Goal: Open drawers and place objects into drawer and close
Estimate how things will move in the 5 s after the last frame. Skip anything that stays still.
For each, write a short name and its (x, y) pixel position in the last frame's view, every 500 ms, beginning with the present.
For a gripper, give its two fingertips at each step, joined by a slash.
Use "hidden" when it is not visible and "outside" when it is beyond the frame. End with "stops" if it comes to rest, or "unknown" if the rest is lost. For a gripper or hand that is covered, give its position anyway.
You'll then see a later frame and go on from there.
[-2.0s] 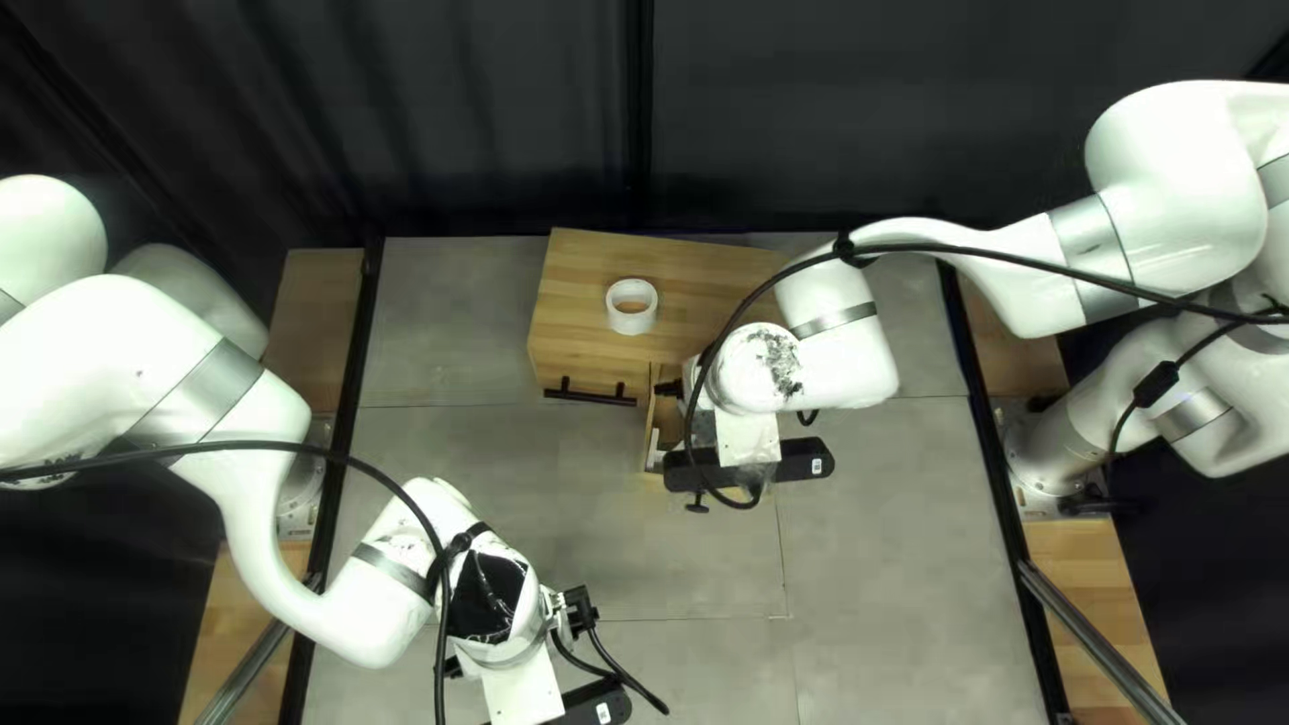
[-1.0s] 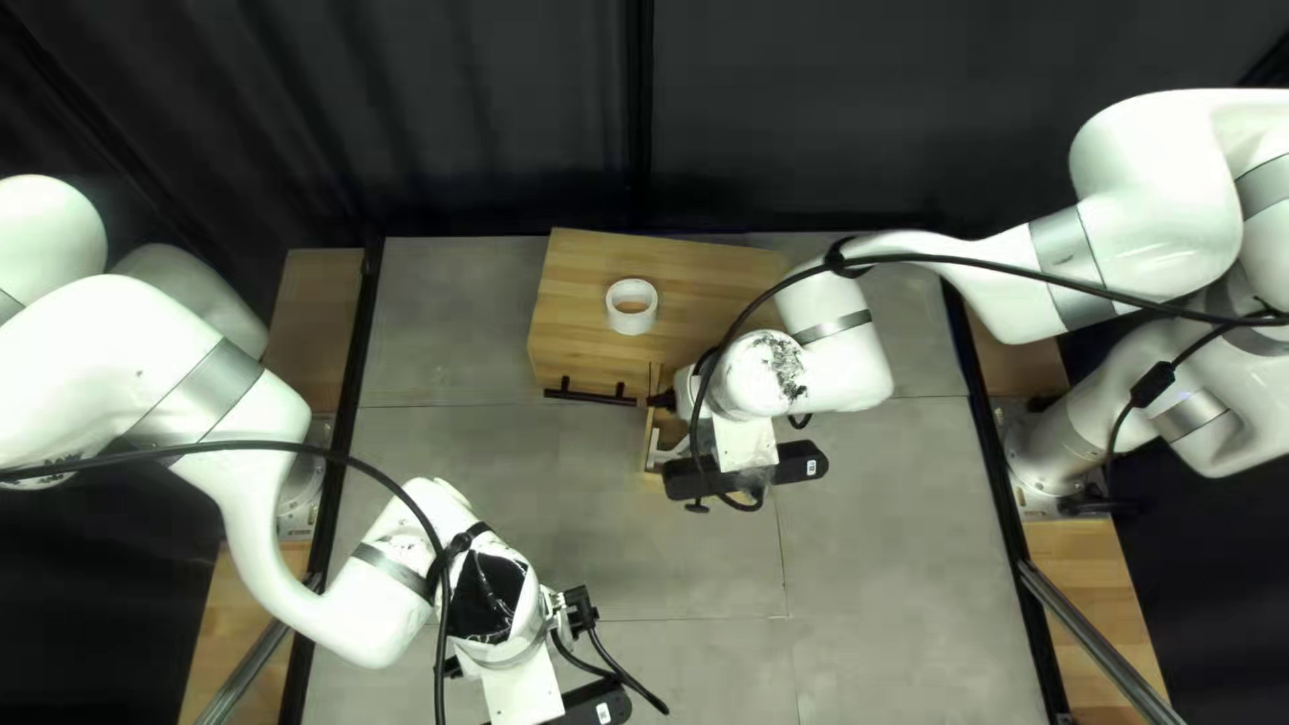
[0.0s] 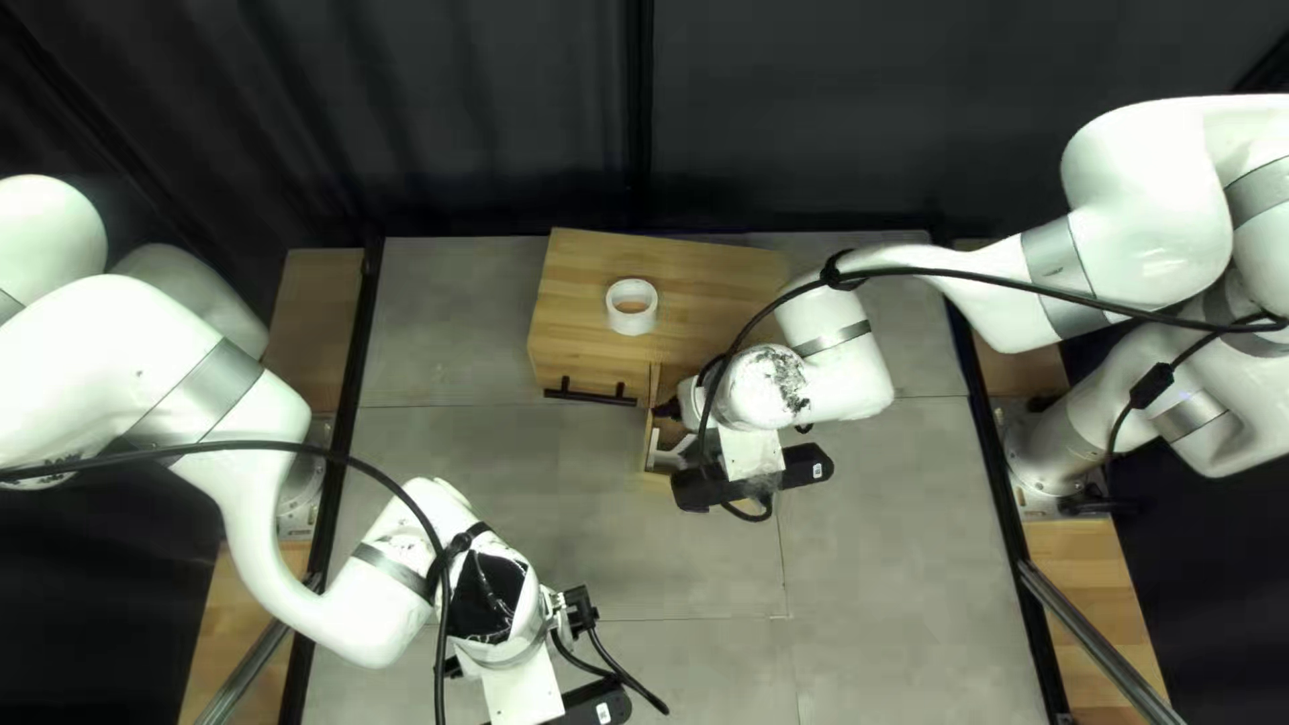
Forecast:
right gripper: (652, 411)/(737, 399) (649, 415)/(733, 403) (655, 411)/(729, 401) (680, 394)/(722, 387) (676, 397)/(733, 389) (662, 407)/(742, 395) (655, 411)/(738, 399) (651, 412)/(733, 401) (654, 410)/(730, 399) (658, 404)/(727, 395) (675, 401)/(718, 395)

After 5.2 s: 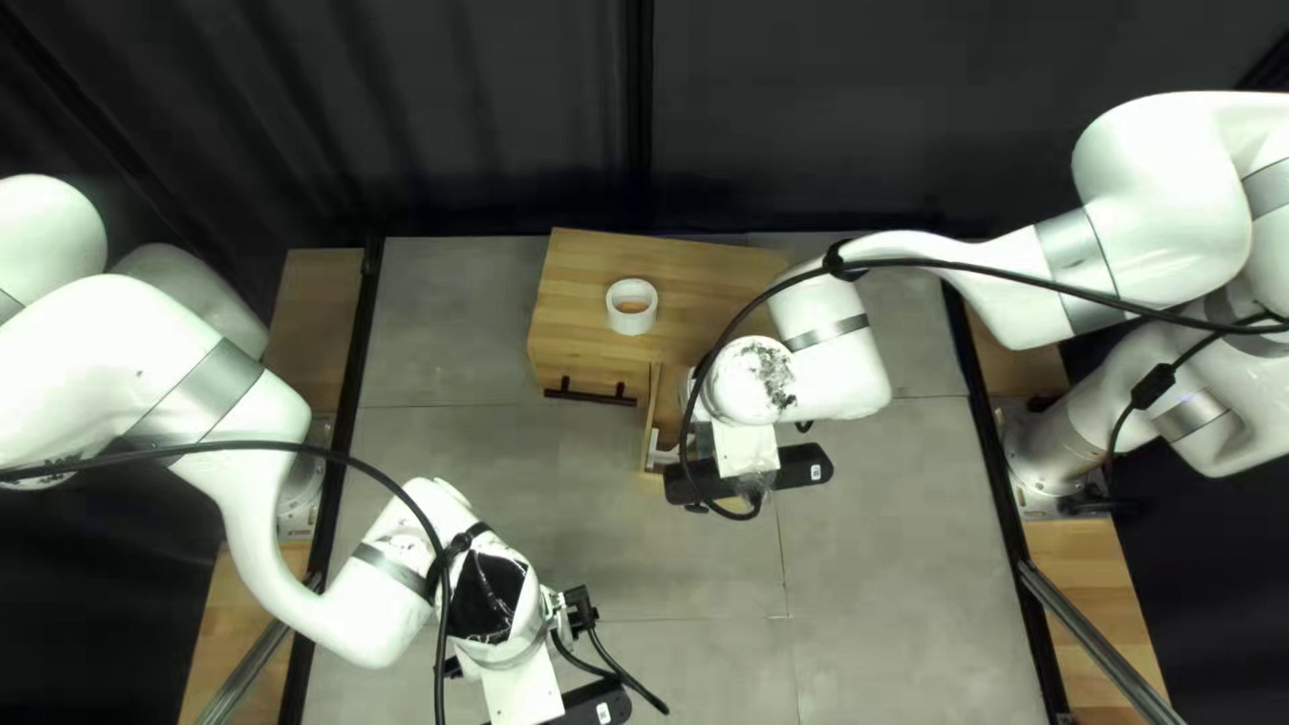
right gripper: (685, 401)/(713, 397) (672, 405)/(721, 400) (652, 414)/(736, 406) (648, 406)/(729, 400) (647, 400)/(727, 396) (661, 399)/(721, 395) (680, 400)/(716, 398) (666, 402)/(733, 399) (653, 401)/(735, 397) stops

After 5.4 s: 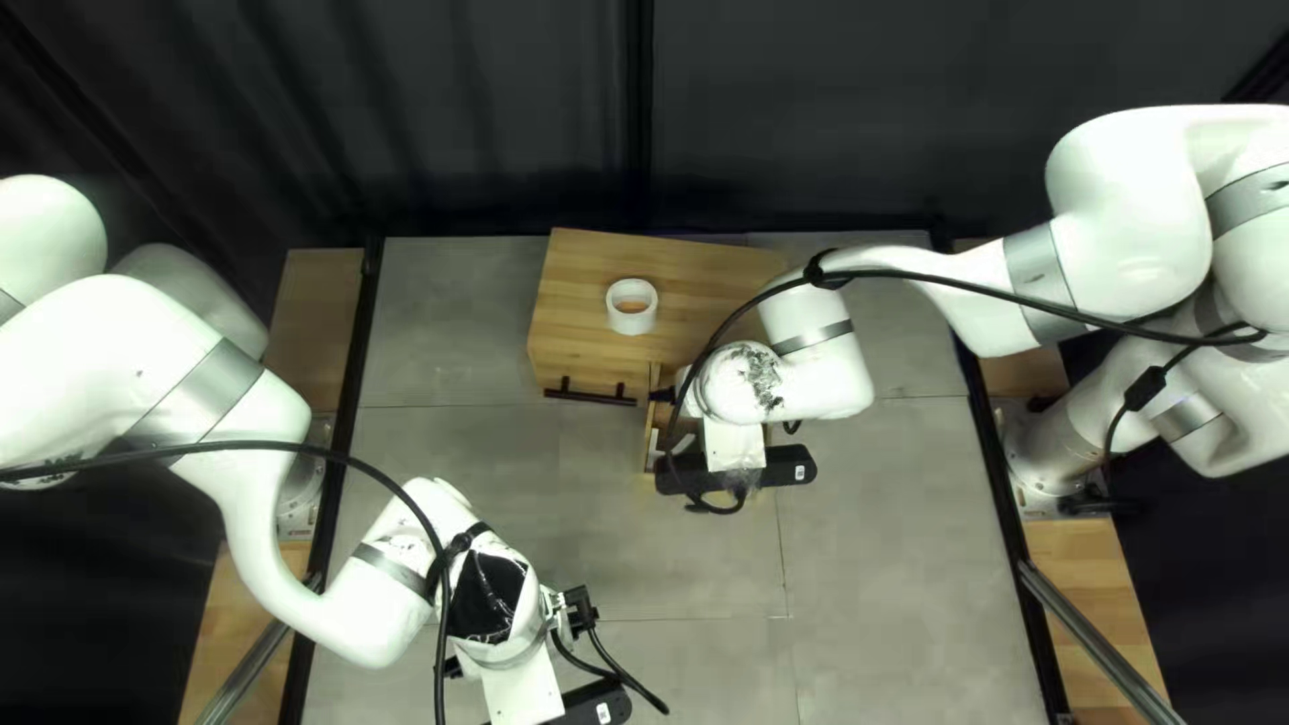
right gripper: (648, 395)/(731, 393) (655, 391)/(730, 389) (659, 389)/(730, 387) (663, 388)/(732, 386) (667, 386)/(735, 384) (672, 385)/(737, 383) (674, 385)/(737, 384) (676, 384)/(737, 384) (678, 381)/(739, 381) stops

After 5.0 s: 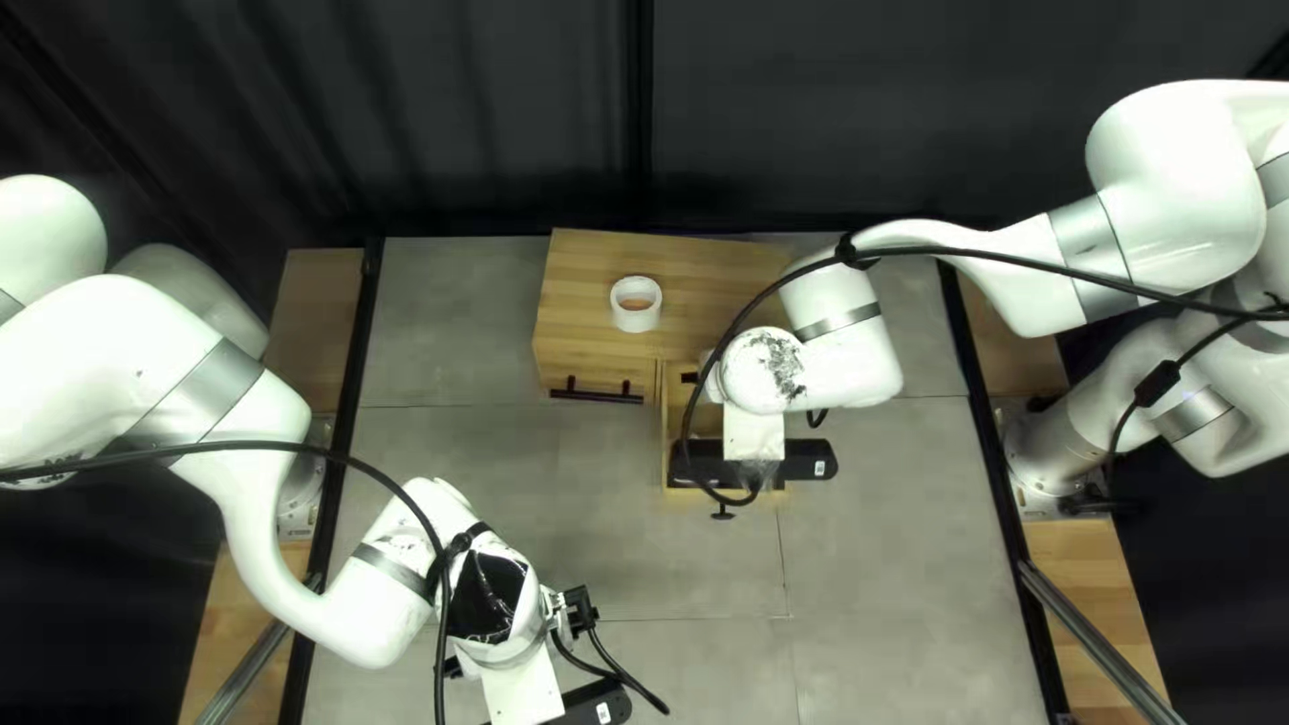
left gripper: (447, 669)/(528, 648) (447, 669)/(528, 648) (447, 669)/(528, 648) (447, 669)/(528, 648) (447, 669)/(528, 648) (447, 669)/(528, 648) (447, 669)/(528, 648) (450, 653)/(530, 631) (463, 575)/(544, 545) (500, 456)/(565, 410) (544, 371)/(593, 309)
right gripper: (683, 377)/(745, 377) (725, 404)/(779, 407) (767, 431)/(814, 438) (835, 468)/(878, 482) (889, 496)/(933, 514) (895, 521)/(957, 548) (890, 540)/(971, 580) (900, 579)/(980, 622) (906, 604)/(985, 648) stops

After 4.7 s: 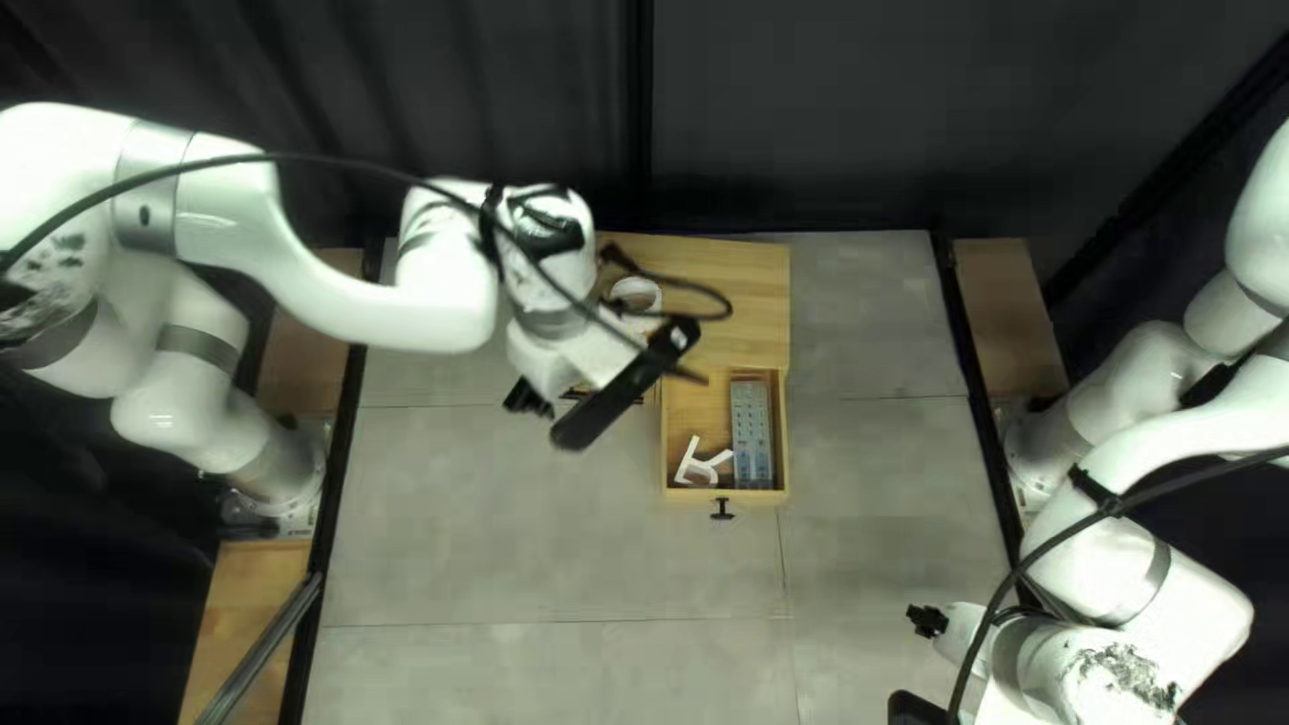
white tape roll: (637, 304) (637, 304) (637, 304) (637, 304) (637, 304) (637, 304) (637, 304) (643, 307) (651, 309) (659, 312) (675, 318)
left gripper: (518, 407)/(574, 352) (558, 351)/(603, 287) (572, 326)/(615, 266) (592, 317)/(634, 259) (605, 328)/(649, 269) (589, 322)/(633, 263) (553, 305)/(599, 248) (565, 303)/(611, 247) (586, 303)/(631, 248) (607, 304)/(651, 250) (622, 304)/(671, 250)

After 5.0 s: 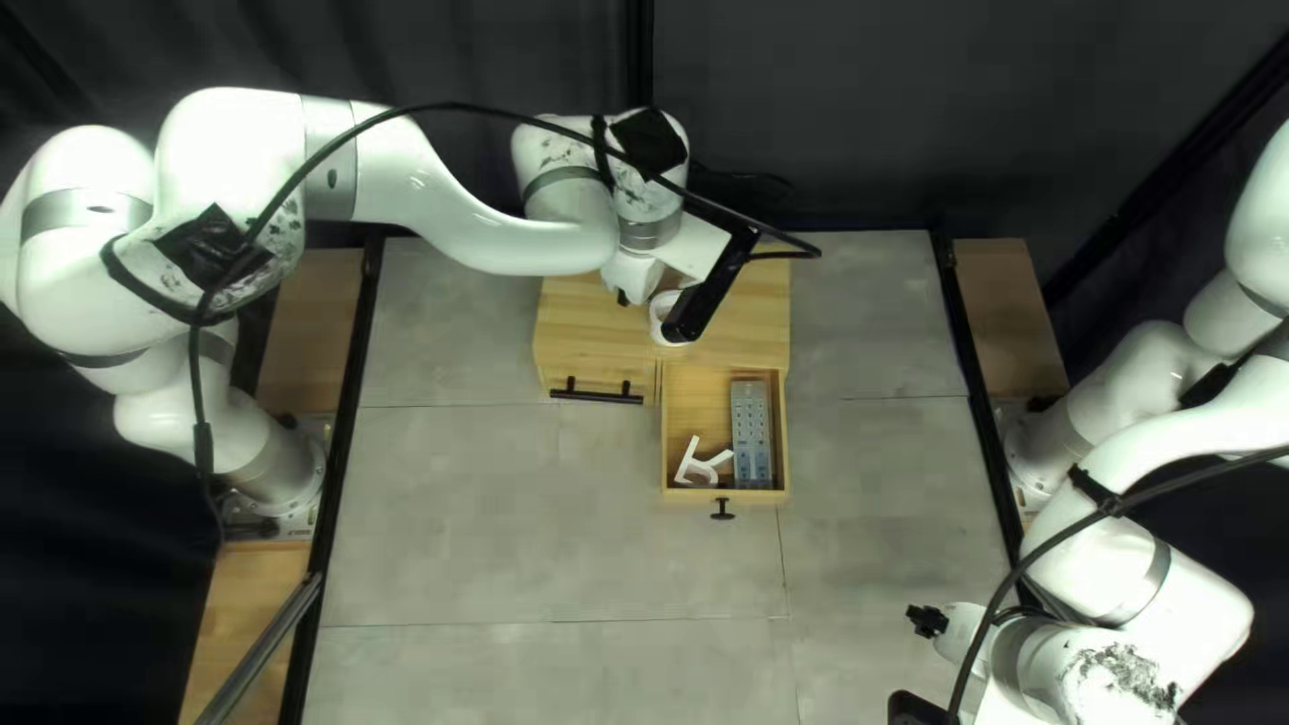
white tape roll: (675, 318) (675, 318) (675, 318) (675, 318) (675, 318) (683, 339) (699, 413) (699, 423) stops
left gripper: (622, 304)/(671, 250) (640, 268)/(689, 222) (628, 280)/(686, 241) (616, 292)/(683, 260) (620, 298)/(687, 264) (623, 317)/(691, 287) (632, 348)/(703, 318) (631, 359)/(703, 329) (618, 395)/(691, 361) (549, 484)/(628, 458) (494, 610)/(576, 598)

